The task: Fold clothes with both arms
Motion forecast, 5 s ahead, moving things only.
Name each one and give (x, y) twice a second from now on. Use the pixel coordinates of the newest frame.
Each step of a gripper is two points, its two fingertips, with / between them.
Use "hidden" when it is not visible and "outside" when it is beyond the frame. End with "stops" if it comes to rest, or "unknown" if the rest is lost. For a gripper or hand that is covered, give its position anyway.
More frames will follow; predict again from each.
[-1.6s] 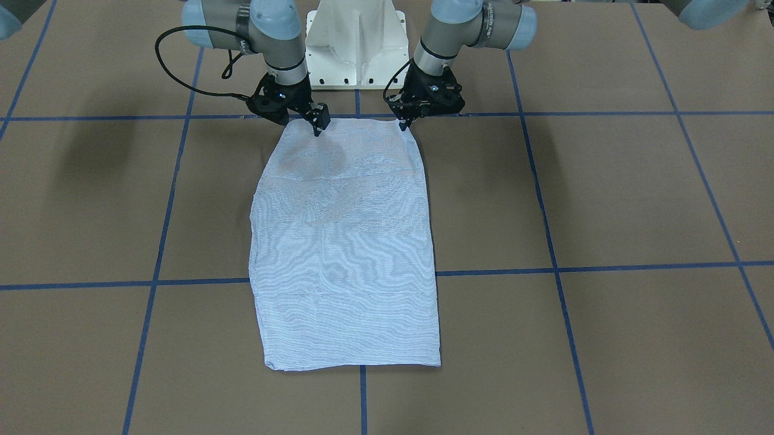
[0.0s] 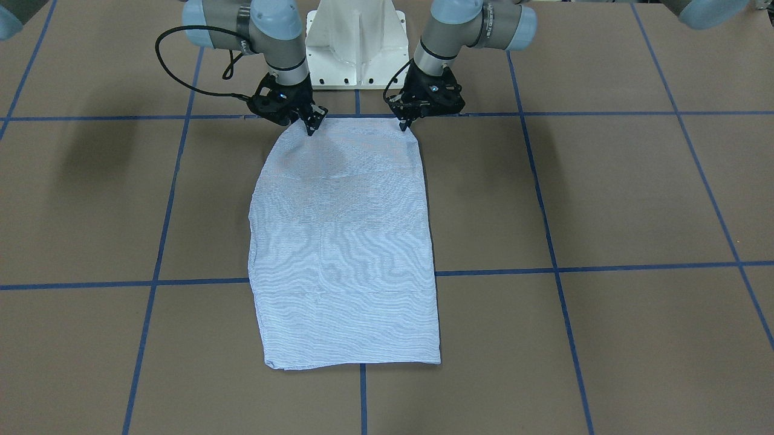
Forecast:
light blue striped garment: (345, 243) (344, 242) (344, 239) (344, 231) (349, 201) (353, 170) (353, 164) (353, 176) (355, 194) (356, 208) (357, 214)
robot's left gripper: (403, 130)/(403, 130) (403, 131)/(403, 131) (400, 128)/(399, 128) (394, 114)/(394, 114) (393, 73)/(393, 73) (395, 36)/(395, 36) (403, 38)/(403, 38) (406, 74)/(406, 74) (418, 128)/(418, 128) (425, 173)/(424, 173) (427, 204)/(426, 204)
robot's right gripper: (310, 134)/(297, 128) (304, 134)/(302, 133) (307, 129)/(305, 128) (308, 120)/(306, 119) (313, 88)/(311, 87) (317, 50)/(314, 49) (310, 65)/(307, 64) (307, 92)/(305, 91) (309, 136)/(307, 136) (316, 187)/(313, 186) (327, 210)/(324, 209)

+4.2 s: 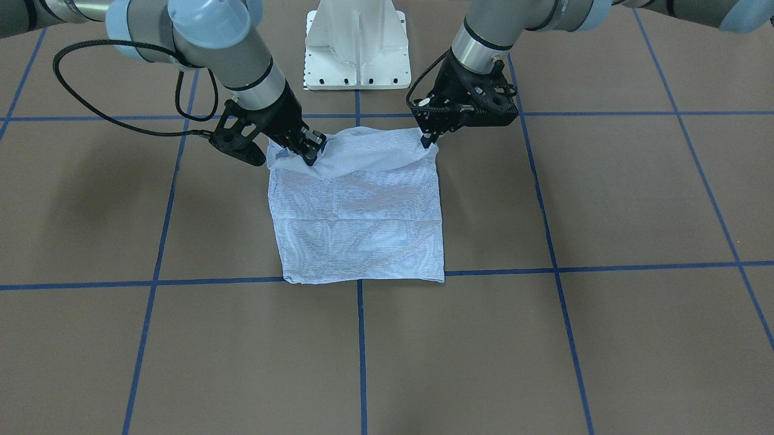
light blue striped garment: (356, 204) (357, 211) (357, 218) stops
robot's left gripper: (425, 146)/(425, 146) (423, 190)/(423, 190) (428, 216)/(428, 217) (429, 231)/(428, 231) (428, 231)/(428, 232) (428, 232)/(427, 232) (459, 236)/(431, 240) (491, 236)/(452, 240) (514, 241)/(475, 246) (518, 243)/(479, 248) (519, 243)/(481, 248)
robot's right gripper: (311, 161)/(309, 160) (322, 198)/(319, 197) (325, 219)/(322, 218) (318, 228)/(316, 227) (314, 231)/(312, 230) (318, 234)/(310, 230) (330, 239)/(298, 224) (348, 233)/(306, 224) (355, 240)/(312, 241) (349, 268)/(306, 272) (339, 288)/(294, 293)

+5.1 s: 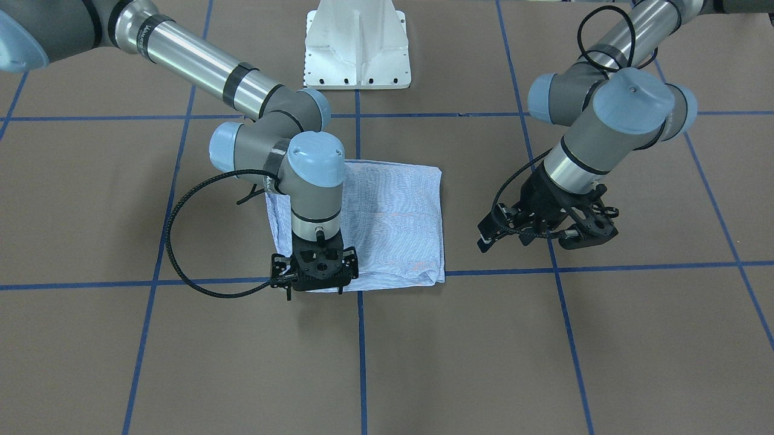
robot's left gripper: (521, 244)/(482, 249) (575, 260)/(531, 260) (713, 259)/(662, 249) outside outside outside outside outside outside stops
robot's right gripper: (337, 291)/(291, 296) (283, 324)/(228, 332) (72, 310)/(2, 322) outside outside outside outside outside outside outside outside

